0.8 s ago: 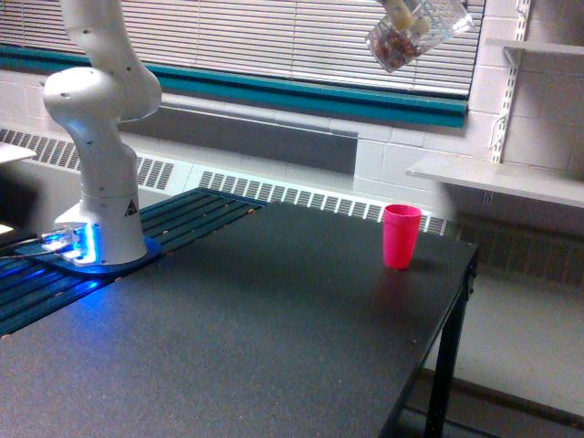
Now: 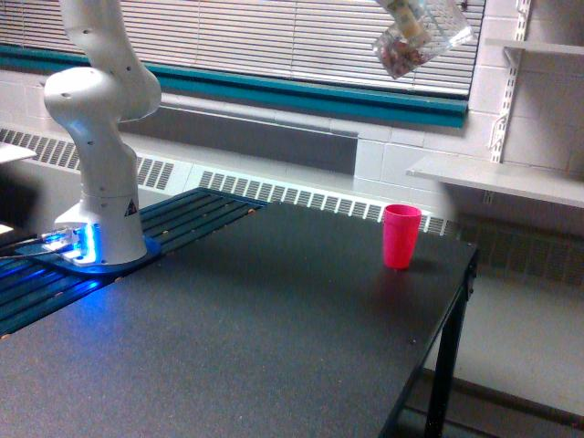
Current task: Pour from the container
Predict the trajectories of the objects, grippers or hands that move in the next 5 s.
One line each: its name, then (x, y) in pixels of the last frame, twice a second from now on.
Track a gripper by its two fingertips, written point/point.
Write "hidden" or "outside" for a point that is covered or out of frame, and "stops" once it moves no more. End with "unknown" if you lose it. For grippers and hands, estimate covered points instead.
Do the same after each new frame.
clear plastic container: (423, 37) (428, 55) (430, 75) (423, 105) (412, 124) (401, 144) (392, 158) (386, 170) (380, 182) stops
small red and white beads: (400, 58) (407, 74) (411, 94) (403, 121) (392, 139) (381, 156) (374, 169) (368, 179) (362, 190) stops
gripper: (420, 49)/(421, 50) (430, 59)/(429, 59) (428, 88)/(427, 88) (422, 116)/(420, 116) (411, 134)/(409, 135) (397, 153)/(395, 153) (387, 171)/(385, 171) (377, 186)/(375, 186) (374, 192)/(372, 192) (376, 194)/(374, 194) (379, 193)/(377, 193)

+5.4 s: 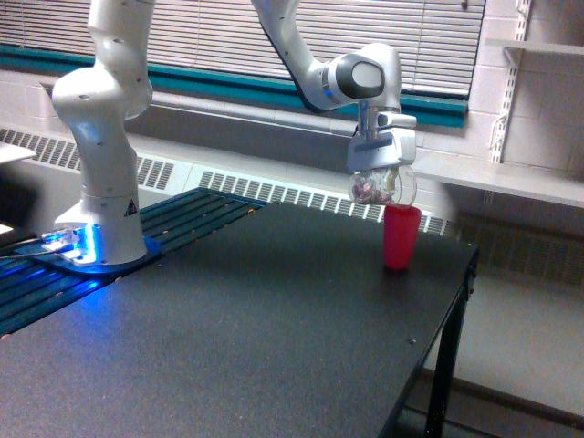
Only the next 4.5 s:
clear plastic container: (383, 186) (383, 186) (383, 185) (383, 184) (383, 183) (383, 183) (387, 182) (391, 180) stops
small red and white beads: (367, 193) (378, 197) (393, 203) (400, 208) (401, 210) hidden hidden hidden hidden hidden
gripper: (379, 194)/(377, 194) (379, 194)/(376, 194) (378, 194)/(376, 194) (379, 192)/(377, 192) (378, 191)/(376, 192) (379, 191)/(377, 191) (379, 195)/(377, 195) (382, 191)/(380, 191) (390, 185)/(388, 185) (389, 186)/(386, 186)

